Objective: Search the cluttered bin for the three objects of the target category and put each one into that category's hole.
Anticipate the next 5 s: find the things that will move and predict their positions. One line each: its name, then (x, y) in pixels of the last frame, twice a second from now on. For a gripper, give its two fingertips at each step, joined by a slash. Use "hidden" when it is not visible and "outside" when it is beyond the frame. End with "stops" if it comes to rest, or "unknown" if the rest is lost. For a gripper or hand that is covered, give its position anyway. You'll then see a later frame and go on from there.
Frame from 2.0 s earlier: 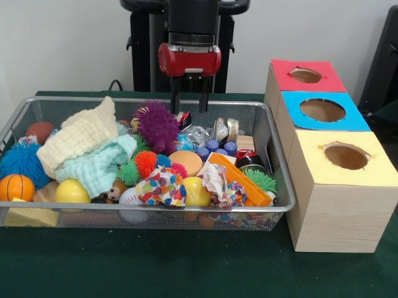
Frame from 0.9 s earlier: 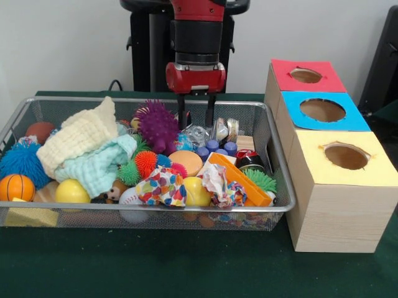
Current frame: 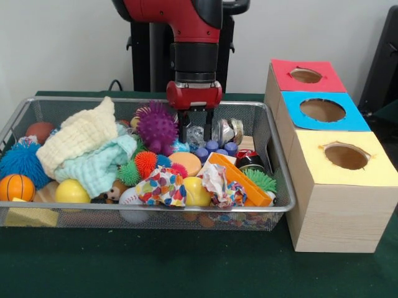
gripper: (201, 141)/(183, 142) (191, 143)/(190, 143) (191, 142)/(191, 142) (196, 136)/(188, 137) (202, 133)/(185, 135) (204, 134)/(187, 135) (206, 136)/(188, 137) (209, 136)/(192, 138) (206, 138)/(196, 138) (198, 139)/(198, 139) (198, 139)/(198, 139)

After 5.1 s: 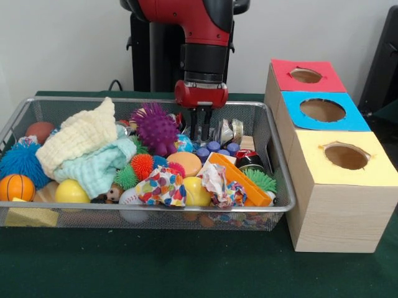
crushed clear plastic bottle: (199, 135) (197, 133) (196, 133) (198, 133) (203, 133) (204, 133) (206, 134) (209, 137) (209, 137) (207, 136) (205, 135)
crushed silver can: (229, 132) (229, 132) (229, 132) (230, 132) (231, 132) (233, 132) (238, 132) (249, 132) (249, 133) (245, 133) (238, 132)
gripper: (199, 138)/(192, 139) (202, 138)/(185, 138) (202, 138)/(185, 138) (206, 138)/(189, 139) (211, 139)/(194, 139) (211, 139)/(194, 140) (219, 139)/(202, 140) (227, 139)/(211, 140) (226, 140)/(210, 141) (219, 140)/(203, 141) (213, 141)/(197, 142)

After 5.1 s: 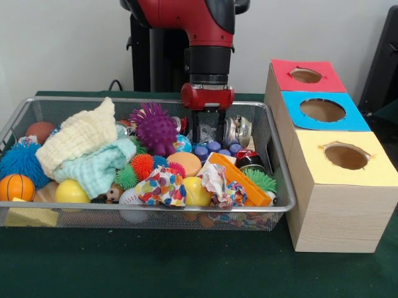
crushed clear plastic bottle: (205, 135) (200, 136) (196, 137) (193, 137) (193, 136) (195, 137) (198, 139) (200, 140) stops
gripper: (214, 140)/(198, 141) (207, 148)/(190, 149) (206, 152)/(190, 153) (197, 155)/(197, 155) (197, 154)/(197, 154) (200, 139)/(200, 139) (200, 123)/(200, 123) (205, 124)/(203, 124) (210, 126)/(192, 127) (210, 128)/(192, 131) (211, 137)/(194, 138)

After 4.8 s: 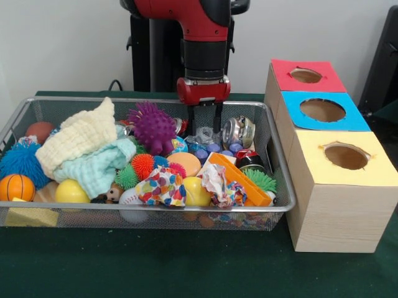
crushed clear plastic bottle: (201, 141) (201, 143) (201, 143) (201, 143) (201, 143) (201, 142) (201, 141) (203, 141) (204, 139) (207, 135) (211, 131)
gripper: (211, 132)/(194, 134) (210, 137)/(193, 138) (210, 138)/(194, 138) (210, 137)/(194, 138) (210, 137)/(194, 138) (210, 136)/(194, 137) (206, 133)/(199, 133) (208, 132)/(200, 133) (211, 132)/(204, 132) (213, 126)/(206, 126) (219, 122)/(212, 123)

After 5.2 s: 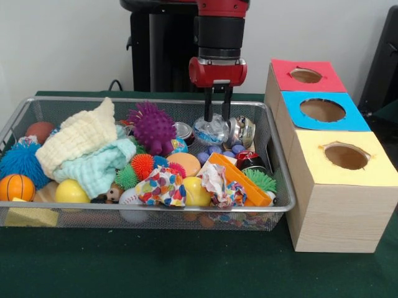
crushed clear plastic bottle: (211, 130) (209, 125) (209, 120) (211, 107) (217, 94) (212, 113) (206, 133) stops
gripper: (219, 119)/(211, 120) (218, 113)/(209, 114) (218, 106)/(210, 106) (221, 94)/(212, 94) (227, 80)/(219, 80) (233, 69)/(233, 69) (245, 60)/(245, 60) (236, 57)/(236, 57) (183, 69)/(177, 69) (181, 78)/(157, 74) (199, 81)/(176, 78)

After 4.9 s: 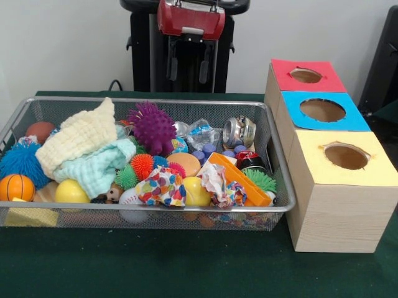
gripper: (196, 80)/(172, 78) (201, 85)/(178, 83) (203, 105)/(181, 103) (214, 117)/(195, 117) (221, 117)/(202, 117) (200, 117)/(181, 117) (184, 119)/(166, 118) (206, 119)/(187, 119) (210, 116)/(190, 116) (203, 122)/(183, 121) (210, 125)/(192, 125)

